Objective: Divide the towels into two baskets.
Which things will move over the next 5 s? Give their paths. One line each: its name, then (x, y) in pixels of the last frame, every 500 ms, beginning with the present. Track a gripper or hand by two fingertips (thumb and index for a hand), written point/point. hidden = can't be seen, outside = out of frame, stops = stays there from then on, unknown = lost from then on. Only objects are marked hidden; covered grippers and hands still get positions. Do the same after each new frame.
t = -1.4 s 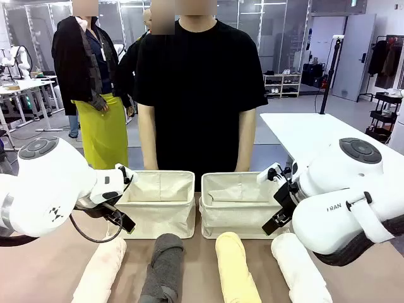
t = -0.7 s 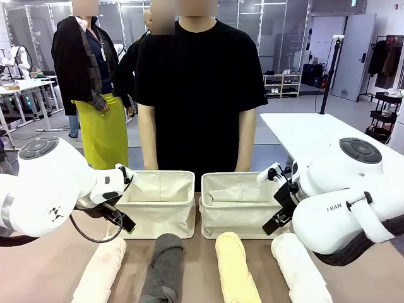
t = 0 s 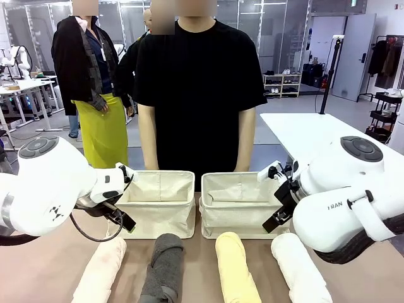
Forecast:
hand on the left: (158, 187)/(154, 197) (158, 187)/(154, 197) (158, 187)/(154, 197) (158, 187)/(154, 197) (158, 187)/(153, 197) (157, 187)/(153, 197) (157, 187)/(152, 197) (161, 187)/(157, 197) (163, 186)/(159, 196) (155, 186)/(150, 195) (145, 186)/(141, 195)
hand on the right: (234, 189)/(238, 198) (233, 189)/(238, 198) (233, 189)/(238, 198) (233, 189)/(237, 198) (232, 189)/(236, 198) (231, 189)/(236, 198) (226, 182)/(230, 193) (237, 175)/(242, 188) (244, 172)/(251, 186) (241, 171)/(248, 185) (236, 171)/(243, 184)
robot's left gripper: (132, 229)/(112, 215) (131, 208)/(111, 198) (93, 189)/(86, 192) (27, 179)/(30, 194) outside outside stops
robot's right gripper: (288, 213)/(267, 228) (290, 196)/(268, 209) (302, 187)/(284, 185) (363, 175)/(357, 156) outside outside outside outside outside outside outside

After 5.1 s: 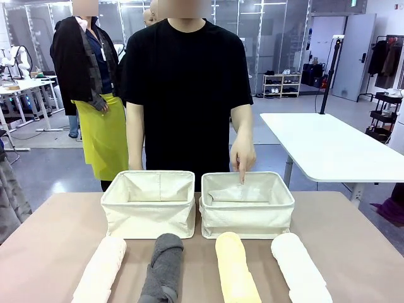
white rolled towel: (300, 270) (300, 270) (300, 270) (300, 270) (300, 270) (300, 270) (300, 270) (300, 270) (301, 270) (302, 270) (301, 258)
hand on the left: (143, 186)/(139, 195) (147, 186)/(143, 196) (152, 187)/(147, 196) (155, 187)/(151, 196) (157, 187)/(153, 197) stops
robot's right gripper: outside outside (384, 213)/(353, 199) (350, 225)/(316, 217) (327, 226)/(295, 220) (331, 225)/(299, 218) (317, 251)/(284, 246) (316, 266)/(282, 263) (313, 265)/(280, 264) (306, 268)/(280, 268) (300, 267)/(285, 268)

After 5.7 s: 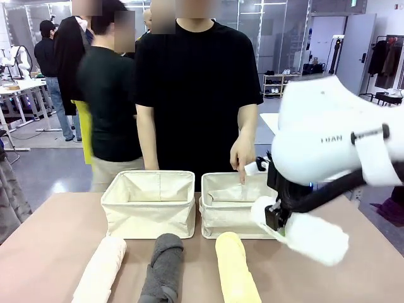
white rolled towel: (300, 230) (291, 211) (285, 199) (271, 171) (255, 175) (244, 181) (239, 192) (238, 200) stops
hand on the right: (235, 169)/(243, 184) (235, 169)/(242, 184) (235, 167)/(242, 182) (235, 158)/(242, 173) (236, 156)/(242, 170) (238, 169)/(243, 181) (239, 183)/(243, 193) (238, 187)/(243, 197) stops
robot's right gripper: (292, 227)/(282, 233) (284, 213)/(276, 221) (278, 199)/(272, 207) (262, 172)/(265, 179) (250, 175)/(251, 182) (235, 184)/(236, 190) (236, 176)/(237, 189) (235, 175)/(236, 189) (235, 175)/(236, 189) (235, 175)/(236, 189) (235, 169)/(235, 183)

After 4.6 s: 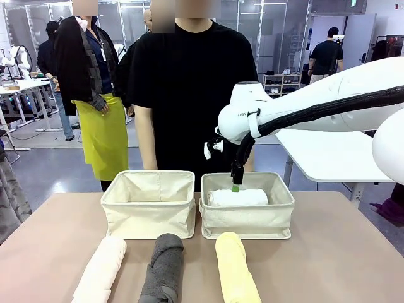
hand on the left: (158, 188)/(153, 198) (157, 188)/(153, 197) (157, 187)/(153, 197) (157, 187)/(153, 197) (157, 187)/(153, 197) (157, 187)/(152, 197) (157, 187)/(152, 197) (164, 187)/(160, 197) (174, 187)/(170, 196) stops
hand on the right: (238, 187)/(242, 197) (238, 187)/(242, 197) (237, 187)/(242, 197) (237, 187)/(241, 196) (237, 187)/(241, 196) (236, 187)/(241, 196) (236, 187)/(241, 196) (240, 179)/(247, 189) (246, 169)/(254, 179) (246, 170)/(254, 185) (244, 171)/(252, 186)
robot's right gripper: (235, 175)/(236, 189) (236, 166)/(234, 181) (259, 169)/(249, 181) (292, 175)/(281, 176) (344, 193)/(344, 185) outside outside outside stops

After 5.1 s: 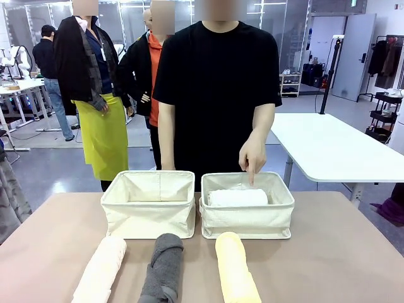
hand on the left: (175, 185)/(171, 194) (163, 185)/(159, 195) (156, 186)/(151, 195) stops
hand on the right: (244, 170)/(251, 186) (236, 168)/(245, 184) (233, 168)/(243, 183) stops
robot's right gripper: outside outside (392, 241)/(376, 207) (312, 242)/(282, 220) (273, 244)/(241, 237) (272, 245)/(239, 238) (271, 251)/(237, 248) (256, 261)/(222, 260) (250, 266)/(216, 268) (242, 273)/(219, 275) (239, 270)/(222, 272)

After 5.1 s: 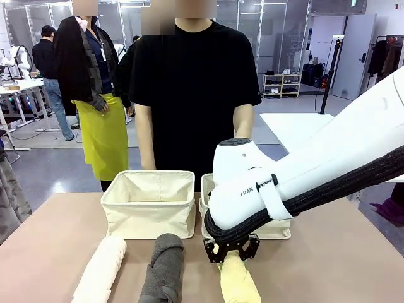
yellow rolled towel: (237, 270) (247, 251) (248, 237) (251, 230) (262, 193) (255, 184) (249, 187) (246, 199) (242, 213) stops
hand on the right: (230, 169)/(240, 184) (230, 169)/(240, 184) (229, 168)/(239, 184) (229, 167)/(239, 182) (227, 165)/(237, 180) (227, 162)/(236, 177) (226, 167)/(234, 181) (228, 175)/(235, 187) (233, 184)/(239, 194) (235, 187)/(239, 196) (235, 187)/(239, 196)
robot's right gripper: (238, 270)/(223, 271) (240, 243)/(227, 249) (241, 235)/(232, 244) (244, 229)/(236, 238) (257, 189)/(256, 197) (252, 181)/(252, 188) (244, 187)/(244, 194) (242, 183)/(242, 197) (241, 180)/(241, 196) stops

